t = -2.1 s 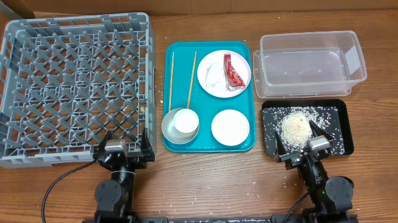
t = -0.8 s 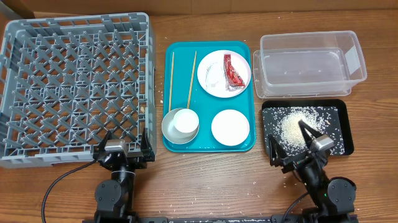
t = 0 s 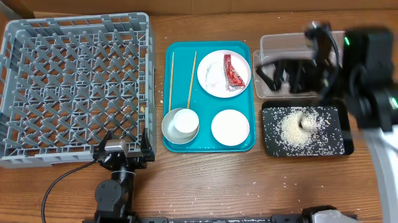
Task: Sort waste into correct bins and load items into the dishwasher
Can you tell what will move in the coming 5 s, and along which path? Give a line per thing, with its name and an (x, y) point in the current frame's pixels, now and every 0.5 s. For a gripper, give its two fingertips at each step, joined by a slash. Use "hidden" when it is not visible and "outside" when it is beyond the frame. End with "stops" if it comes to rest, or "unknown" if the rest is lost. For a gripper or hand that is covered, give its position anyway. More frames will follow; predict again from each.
crumpled white napkin: (215, 76) (215, 76) hidden hidden (256, 38) (273, 56) (287, 71) (287, 71) (287, 71) hidden (287, 71)
red wrapper: (233, 72) (233, 72) hidden hidden (231, 74) (231, 74) (231, 74) hidden hidden (294, 69) (294, 69)
robot's right gripper: (257, 68)/(284, 67) (208, 69)/(229, 65) (207, 79)/(223, 76) (214, 79)/(214, 79) (263, 45)/(263, 45) (252, 54)/(270, 56) (218, 78)/(233, 74) (236, 84)/(236, 84) (278, 56)/(286, 57) (242, 80)/(259, 80) (213, 126)/(225, 124)

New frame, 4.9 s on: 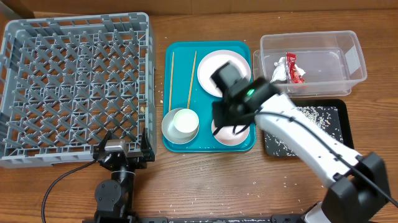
pale pink bowl: (230, 128) (231, 127) (234, 125) (241, 121) (251, 109) (239, 109) hidden (233, 115) stops
white cup: (186, 122) (186, 122) (186, 122) (186, 122) (186, 122) (186, 122) (186, 122) (186, 122) (186, 122) (188, 121) (196, 110)
robot's left gripper: (111, 132)/(144, 129) (111, 132)/(144, 129) (111, 132)/(144, 129) (111, 132)/(144, 129) (111, 132)/(144, 129) (111, 132)/(144, 129) (111, 132)/(144, 129) (114, 131)/(147, 130) (128, 125)/(158, 131) (129, 129)/(160, 139) (121, 114)/(156, 114)
robot's right gripper: (216, 121)/(229, 119) (211, 131)/(221, 128) (221, 131)/(221, 131) (230, 111)/(230, 111) (259, 99)/(259, 99) (222, 115)/(223, 115) (218, 122)/(224, 119) (203, 104)/(227, 96) (199, 107)/(211, 105) (198, 118)/(201, 118) (203, 103)/(204, 103)

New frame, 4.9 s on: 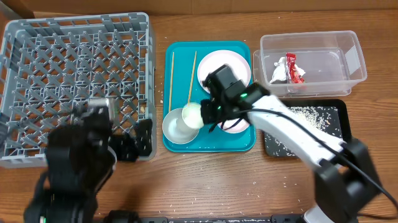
white cup: (192, 117) (211, 81) (200, 96) (192, 103) (191, 104) (189, 103) (157, 102) (97, 129) (96, 134) hidden hidden
robot's left gripper: (114, 120)/(151, 120) (164, 96)/(182, 99) (189, 102)/(187, 117) (194, 105)/(192, 120) (194, 99)/(192, 115) (193, 100)/(192, 110) (149, 106)/(159, 101) (82, 140)/(98, 127) (79, 151)/(106, 128) (104, 118)/(141, 117) (104, 120)/(143, 124)
robot's right gripper: (203, 114)/(204, 114) (226, 79)/(226, 79) (214, 91)/(214, 91) (205, 97)/(205, 97) (206, 99)/(206, 99) (205, 101)/(207, 98) (243, 87)/(255, 81) (252, 96)/(270, 93) (253, 100)/(272, 97) (251, 101)/(275, 98) (251, 101)/(275, 98)

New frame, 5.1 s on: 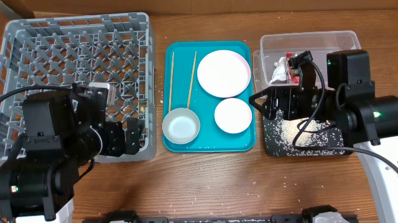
wooden chopstick: (192, 80) (192, 80) (192, 80) (192, 80) (192, 80) (192, 80) (191, 81) (187, 84) (158, 82) (136, 82) (141, 87)
robot's left gripper: (104, 120)/(143, 123) (106, 118)/(143, 121) (108, 115)/(145, 117) (113, 112)/(147, 113) (122, 112)/(154, 108) (170, 79)/(200, 80) (184, 93)/(198, 92) (187, 101)/(188, 101) (148, 74)/(148, 74) (135, 91)/(137, 90) (146, 73)/(150, 72)
robot's right gripper: (251, 101)/(276, 97) (282, 98)/(319, 83) (281, 128)/(315, 119) (277, 130)/(309, 122) stops

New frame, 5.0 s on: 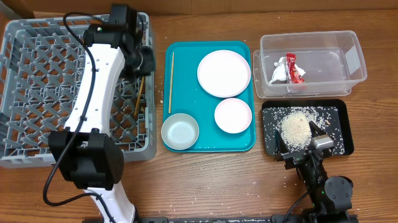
pale pink bowl: (233, 115) (233, 115) (231, 115) (231, 115) (231, 115) (231, 115) (231, 115) (231, 115) (231, 115) (227, 116) (225, 116)
wooden chopstick: (171, 82) (171, 82) (175, 84) (154, 84) (138, 84) hidden hidden hidden hidden hidden hidden
robot's left gripper: (146, 73)/(150, 72) (169, 82)/(177, 82) (175, 94)/(176, 94) (144, 71)/(145, 71) (135, 85)/(140, 85) (143, 74)/(145, 74) (143, 115)/(153, 116) (166, 102)/(174, 104) (217, 111)/(220, 111) (220, 120)/(222, 120) (199, 107)/(210, 107)

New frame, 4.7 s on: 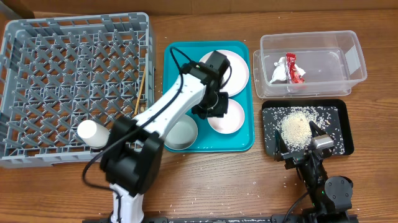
pale pink bowl: (226, 116) (225, 117) (186, 99) (139, 81) (107, 70) (117, 76) (126, 85) (134, 95) stops
grey bowl: (178, 131) (178, 131) (178, 131) (178, 131) (178, 131) (178, 131) (178, 131) (178, 131) (190, 129) (203, 127) (200, 112)
robot's left gripper: (215, 117)/(222, 117) (204, 113)/(211, 114) (180, 104)/(180, 104) (99, 76)/(99, 76) (98, 73)/(98, 73) (109, 77)/(112, 78) (139, 78)/(152, 76) (183, 107)/(192, 108) (157, 121)/(170, 121) (187, 131)/(187, 131) (149, 99)/(149, 99)

